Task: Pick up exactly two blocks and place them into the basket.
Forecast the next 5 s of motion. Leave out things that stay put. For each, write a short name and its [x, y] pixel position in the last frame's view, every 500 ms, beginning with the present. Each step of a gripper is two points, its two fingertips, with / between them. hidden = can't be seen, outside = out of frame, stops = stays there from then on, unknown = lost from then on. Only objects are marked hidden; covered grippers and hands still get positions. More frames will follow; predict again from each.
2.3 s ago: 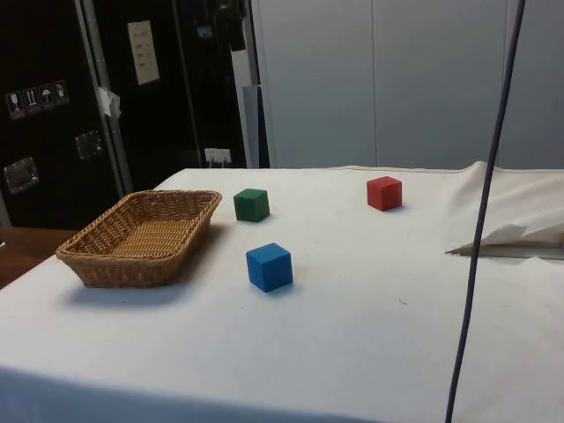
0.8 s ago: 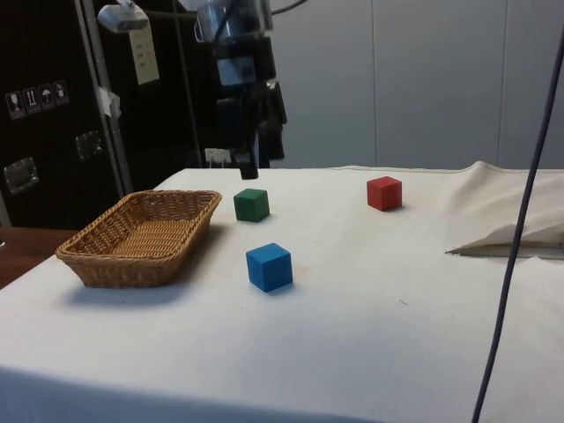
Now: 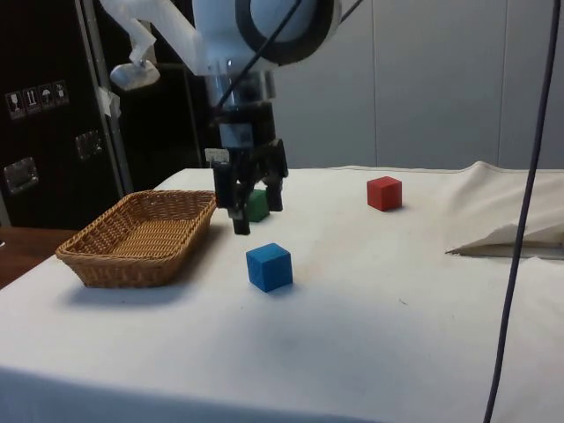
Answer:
blue cube: [269, 267] [269, 267] [269, 267] [274, 262] [274, 262] [273, 262] [272, 263] [259, 252] [245, 242] [225, 229] [201, 215]
black robot gripper: [242, 233]/[275, 209] [248, 246]/[280, 226] [254, 259]/[285, 244] [260, 256]/[290, 243] [266, 244]/[298, 230] [262, 255]/[294, 237] [254, 271]/[287, 249] [244, 263]/[272, 243] [235, 254]/[257, 236] [217, 241]/[238, 225] [192, 226]/[215, 210]

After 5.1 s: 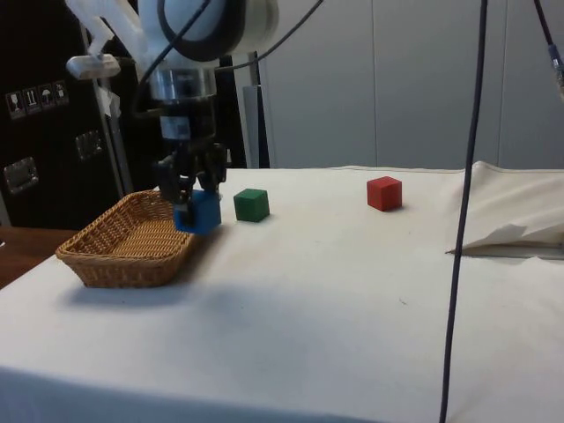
blue cube: [196, 212] [179, 215] [160, 226] [146, 244] stops
black robot gripper: [188, 223]/[211, 207] [170, 227]/[191, 210] [150, 239]/[172, 220] [132, 258]/[162, 236] [129, 254]/[169, 228] [142, 230]/[180, 207] [157, 210]/[192, 189] [172, 190]/[204, 171] [197, 182]/[225, 165] [214, 179]/[238, 165] [224, 184]/[247, 171]

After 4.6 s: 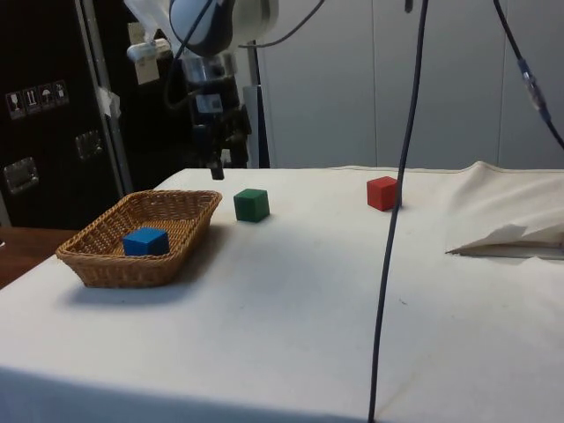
green cube: [251, 205] [251, 205] [251, 205] [251, 205] [251, 205] [247, 207] [243, 189] [240, 166] [231, 149] [215, 141] [199, 132]
black robot gripper: [218, 179]/[241, 166] [225, 185]/[249, 172] [232, 191]/[257, 178] [239, 197]/[263, 182] [234, 209]/[258, 194] [235, 214]/[251, 200] [233, 196]/[248, 183] [229, 172]/[244, 161] [221, 156]/[236, 144] [205, 148]/[219, 136] [189, 141]/[203, 128]

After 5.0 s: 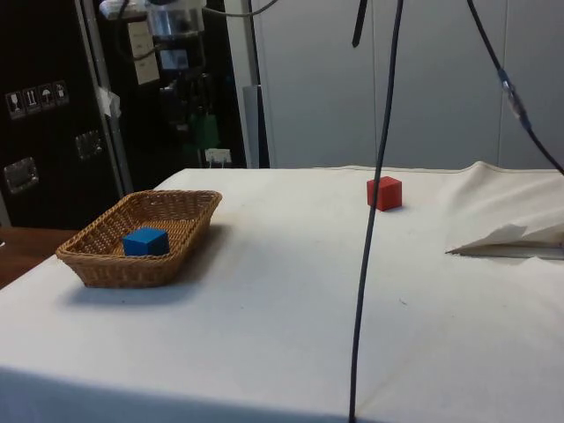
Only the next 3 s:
green cube: [199, 132] [187, 160] [176, 187] [170, 203] [169, 212] [168, 220] [167, 224]
black robot gripper: [189, 141]/[203, 128] [176, 168]/[192, 154] [164, 195]/[181, 181] [156, 203]/[176, 188] [150, 198]/[177, 182] [144, 193]/[177, 176] [144, 170]/[180, 154]

